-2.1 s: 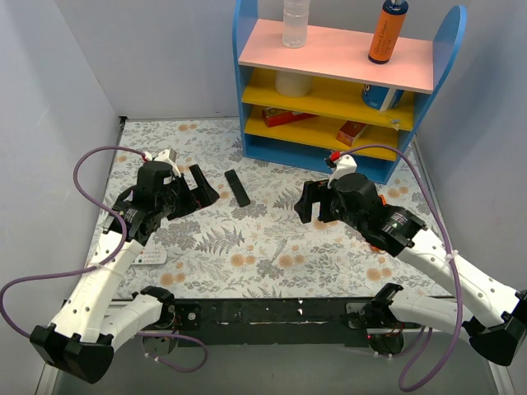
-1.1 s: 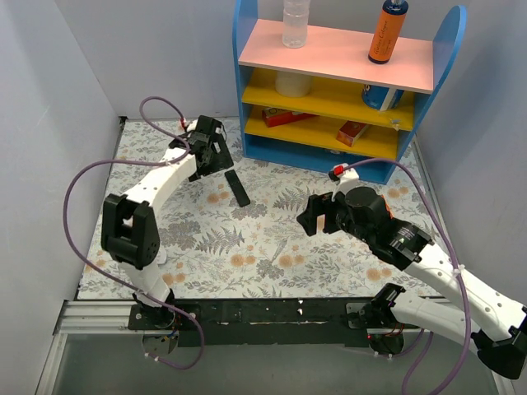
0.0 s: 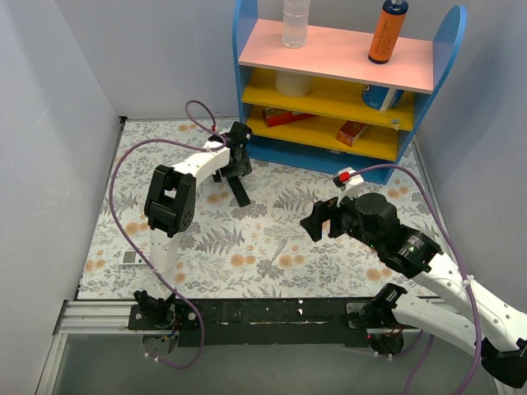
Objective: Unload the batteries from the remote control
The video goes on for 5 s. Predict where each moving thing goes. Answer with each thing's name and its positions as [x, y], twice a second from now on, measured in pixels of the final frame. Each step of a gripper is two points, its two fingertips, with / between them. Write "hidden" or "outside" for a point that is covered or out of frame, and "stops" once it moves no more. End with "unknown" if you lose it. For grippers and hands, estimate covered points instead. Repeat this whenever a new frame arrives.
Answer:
black remote control: [237, 188] [237, 188] [237, 198] [254, 201] [262, 205] [263, 207] [262, 209] [266, 210] [267, 211] [264, 213] [258, 211]
black battery cover: [242, 198] [242, 198] [241, 209] [256, 217] [262, 224] [263, 227] [264, 229] [269, 228] hidden hidden hidden
robot's left gripper: [220, 181]/[241, 175] [221, 185]/[239, 181] [229, 194]/[240, 191] [250, 196]/[259, 192] [260, 195]/[266, 193] [263, 197]/[267, 196] [262, 196]/[267, 194] [255, 192]/[265, 187] [258, 201]/[270, 195] [261, 201]/[264, 199] [254, 200]/[257, 198]
robot's right gripper: [301, 220]/[325, 209] [301, 221]/[324, 210] [298, 225]/[319, 215] [278, 227]/[295, 214] [261, 233]/[269, 216] [256, 229]/[262, 216] [258, 230]/[260, 226] [263, 225]/[269, 221] [266, 227]/[273, 223] [264, 231]/[271, 226] [259, 229]/[266, 224]

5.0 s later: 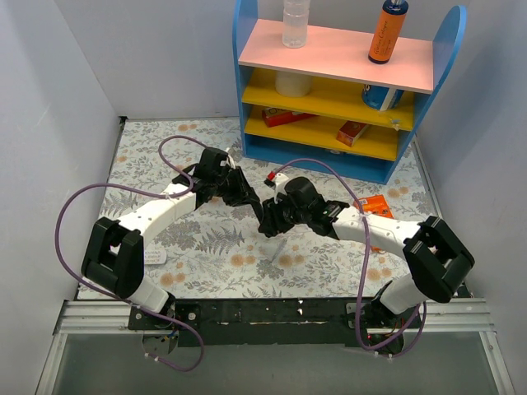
black remote control: [258, 211] [247, 208] [240, 213] [237, 223] [241, 228] stops
white remote control: [143, 257] [143, 257] [143, 257] [143, 257] [143, 257] [143, 257] [143, 257] [143, 257] [143, 257] [146, 251] [150, 241]
robot's left gripper: [254, 200]/[257, 198] [240, 193]/[243, 191] [233, 199]/[237, 198] [234, 212]/[237, 211] [236, 218]/[243, 214] [220, 213]/[242, 202] [161, 202]/[182, 179] [126, 257]/[135, 228] [131, 270]/[135, 243] [136, 267]/[137, 250] [144, 252]/[146, 238]
robot's right gripper: [259, 229]/[267, 224] [254, 229]/[262, 222] [260, 229]/[270, 221] [277, 234]/[288, 228] [278, 231]/[289, 224] stops

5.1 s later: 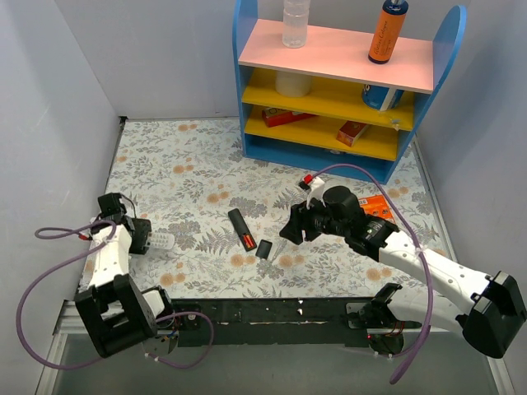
white remote control: [151, 239] [189, 217] [221, 212] [231, 216] [236, 217] [243, 218] [248, 215] [248, 214] [251, 218] [253, 227] [253, 227]
white battery cover: hidden hidden hidden hidden hidden [247, 230] [251, 227] [252, 225] [256, 230] [257, 238] [257, 239]
robot's left gripper: [146, 247]/[148, 232] [194, 212]/[196, 201] [226, 208]/[226, 203] [235, 209]/[235, 207] [236, 203]/[237, 199] [237, 199]/[244, 193] [244, 204]/[248, 202] [243, 200]/[246, 198] [247, 208]/[250, 206] [251, 215]/[253, 213] [251, 216]/[254, 213]
robot's right gripper: [279, 233]/[291, 225] [255, 225]/[267, 219] [236, 223]/[242, 219] [228, 229]/[231, 225] [232, 229]/[236, 225] [240, 229]/[247, 223] [246, 227]/[254, 221] [249, 220]/[264, 210] [271, 228]/[280, 208] [268, 243]/[271, 223] [265, 247]/[266, 231]

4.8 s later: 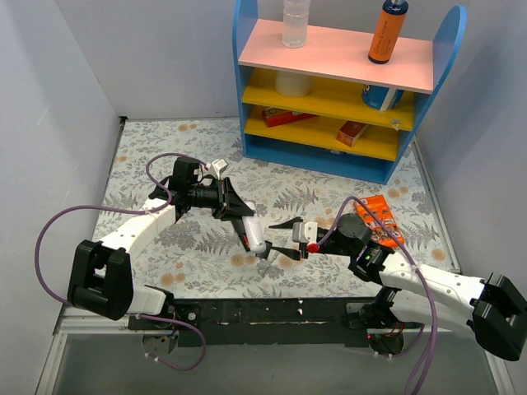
white remote control: [253, 227] [253, 228] [252, 228] [252, 228] [251, 229] [250, 232] [250, 228] [231, 217] [219, 232] [213, 238] [213, 238]
white battery cover: [257, 239] [257, 239] [256, 239] [256, 239] [257, 239] [264, 235] [270, 235] [278, 235] [280, 235] [280, 235] hidden
robot's left gripper: [251, 216]/[253, 213] [251, 217]/[253, 214] [251, 217]/[253, 214] [251, 218]/[253, 215] [250, 218]/[252, 215] [248, 224]/[251, 221] [249, 218]/[252, 215] [227, 207]/[232, 204] [214, 226]/[221, 222] [207, 232]/[222, 222] [199, 224]/[223, 211]
robot's right gripper: [266, 246]/[268, 227] [261, 251]/[262, 237] [260, 248]/[261, 237] [259, 245]/[259, 238] [258, 242]/[259, 236] [263, 235]/[264, 230] [267, 232]/[269, 228] [268, 221]/[272, 215] [270, 229]/[277, 221] [273, 236]/[280, 225] [281, 256]/[283, 243]

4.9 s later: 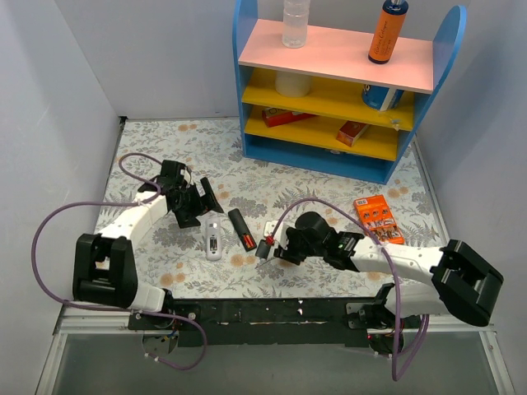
thin clear-handled screwdriver: [275, 257] [275, 257] [275, 257] [276, 256] [273, 252] [268, 243] [257, 223] [250, 217] [249, 216] [249, 213] [252, 202]
robot's left gripper: [200, 224]/[223, 211] [199, 226]/[223, 213] [202, 225]/[226, 214] [202, 224]/[226, 213] [208, 223]/[231, 214] [224, 227]/[241, 217] [236, 221]/[245, 208] [238, 216]/[244, 206] [241, 213]/[242, 212] [242, 211]/[243, 210] [243, 198]/[243, 197]
robot's right gripper: [278, 254]/[281, 241] [281, 253]/[281, 241] [281, 256]/[280, 246] [281, 255]/[280, 249] [284, 256]/[284, 254] [278, 244]/[278, 241] [266, 222]/[266, 219] [262, 221]/[262, 218] [259, 221]/[260, 218] [257, 219]/[269, 203] [269, 206]/[282, 201]

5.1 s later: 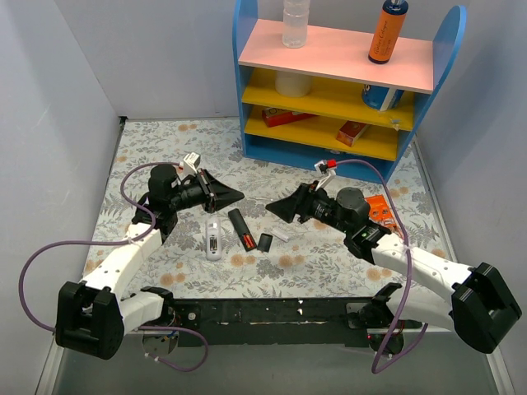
thin clear-handled screwdriver: [254, 198] [254, 198] [254, 197] [260, 195] [245, 197] [228, 223] [222, 228] stops
robot's left gripper: [243, 195]/[244, 194] [243, 195]/[243, 194] [243, 195]/[243, 193] [231, 200]/[242, 182] [194, 218]/[207, 201] [203, 237]/[213, 223] [207, 241]/[213, 230] stops
robot's right gripper: [267, 205]/[278, 201] [267, 197]/[273, 195] [268, 197]/[270, 197] [274, 196]/[274, 196] [253, 197]/[254, 197] [231, 220]/[232, 219] [224, 226]/[225, 225] stops

